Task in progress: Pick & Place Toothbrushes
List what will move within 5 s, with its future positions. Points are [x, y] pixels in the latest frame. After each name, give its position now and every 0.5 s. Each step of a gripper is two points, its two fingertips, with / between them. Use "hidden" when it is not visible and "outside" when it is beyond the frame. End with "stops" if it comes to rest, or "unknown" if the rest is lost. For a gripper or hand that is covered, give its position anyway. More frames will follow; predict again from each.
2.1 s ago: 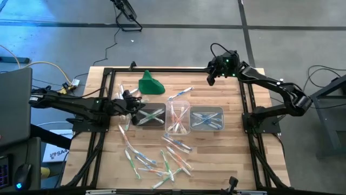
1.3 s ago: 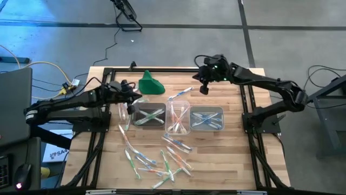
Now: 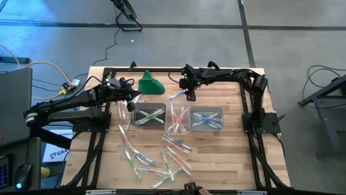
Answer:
blue toothbrush: [181, 93] [181, 93] [180, 93] [180, 94] [180, 91] [185, 82] [192, 79] [201, 90] [205, 103] [206, 111] [207, 117]
robot's right gripper: [184, 93]/[184, 88] [183, 93]/[183, 88] [185, 95]/[185, 90] [186, 93]/[186, 92] [187, 93]/[187, 91] [190, 82]/[190, 81] [200, 80]/[201, 78] [209, 95]/[210, 93] [217, 106]/[217, 105] [218, 113]/[219, 112] [216, 121]/[217, 120]

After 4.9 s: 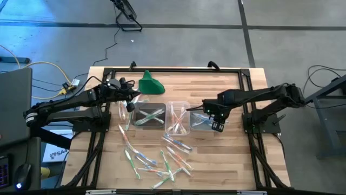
robot's left gripper: [140, 93]/[140, 93] [140, 93]/[140, 93] [140, 93]/[140, 93] [140, 93]/[140, 93] [140, 93]/[140, 93] [140, 93]/[140, 93] [134, 86]/[134, 86] [132, 87]/[132, 87] [129, 87]/[129, 87] [123, 88]/[123, 88] [124, 79]/[124, 79]
robot's right gripper: [218, 121]/[218, 119] [215, 123]/[216, 121] [213, 121]/[215, 117] [213, 116]/[214, 115] [207, 105]/[207, 105] [193, 90]/[193, 90] [191, 72]/[191, 72] stops

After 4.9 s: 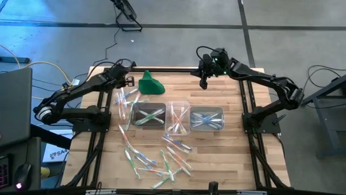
blue toothbrush: [124, 96] [124, 96] [124, 96] [124, 96] [124, 96] [123, 96] [122, 96] [131, 85] [141, 71] [147, 66] [152, 72]
robot's left gripper: [123, 81]/[123, 81] [123, 81]/[126, 81] [121, 85]/[125, 86] [119, 87]/[123, 88] [120, 88]/[124, 89] [121, 89]/[124, 89] [121, 88]/[122, 88] [133, 75]/[134, 75] [144, 61]/[145, 61] [150, 57]/[150, 57] [156, 66]/[156, 67]
robot's right gripper: [191, 73]/[191, 73] [191, 73]/[191, 73] [191, 73]/[191, 73] [191, 73]/[191, 73] [191, 74]/[191, 74] [191, 74]/[191, 74] [191, 74]/[191, 74] [193, 71]/[193, 71] [192, 72]/[192, 72] [185, 75]/[185, 75] [176, 80]/[177, 75]

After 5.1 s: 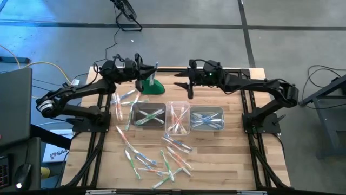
blue toothbrush: [154, 74] [158, 79] [163, 81] [164, 82] [165, 84] [166, 84] [166, 84] [166, 84] [166, 84] [168, 84] [181, 83]
robot's left gripper: [157, 68]/[157, 69] [160, 74]/[160, 75] [167, 77]/[167, 77] [168, 78]/[168, 79] [170, 78]/[170, 79] [170, 78]/[170, 79] [170, 78]/[170, 79] [170, 76]/[170, 78] [170, 75]/[171, 81] [169, 75]/[170, 81] [162, 70]/[165, 76]
robot's right gripper: [175, 82]/[175, 76] [165, 85]/[166, 77] [165, 88]/[165, 80] [165, 89]/[165, 80] [165, 90]/[165, 82] [165, 87]/[165, 85] [165, 86]/[165, 86] [165, 86]/[165, 86] [165, 86]/[165, 85] [166, 86]/[166, 85] [177, 83]/[177, 83]

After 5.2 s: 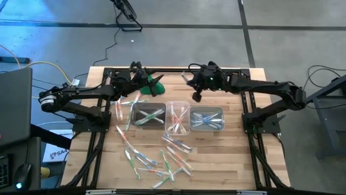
blue toothbrush: [188, 82] [195, 93] [201, 105] [201, 115] [201, 117] stops
robot's left gripper: [161, 69]/[164, 75] [161, 73]/[163, 78] [160, 77]/[162, 82] [158, 81]/[161, 86] [157, 82]/[160, 87] [157, 82]/[160, 87] [157, 83]/[160, 87] [158, 87]/[160, 92] [158, 92]/[160, 96] stops
robot's right gripper: [187, 83]/[187, 83] [199, 93]/[199, 93] [205, 111]/[206, 111] [207, 120]/[207, 120] [206, 123]/[206, 122] [204, 125]/[207, 120] [195, 127]/[196, 124] [188, 138]/[188, 136] [183, 146]/[183, 143] [182, 153]/[182, 148] [182, 152]/[183, 147]

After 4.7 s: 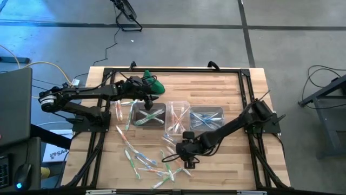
orange toothbrush: [176, 145] [175, 146] [173, 147] [171, 148] [170, 146] [179, 121] [177, 110] [176, 114] [176, 115] stops
robot's right gripper: [182, 155]/[181, 149] [183, 152]/[183, 147] [183, 151]/[183, 149] [181, 152]/[181, 152] [183, 151]/[183, 151] [186, 129]/[186, 129] [183, 118]/[183, 118] [181, 122]/[181, 121] [181, 124]/[182, 123] [179, 124]/[182, 122] [181, 138]/[181, 136]

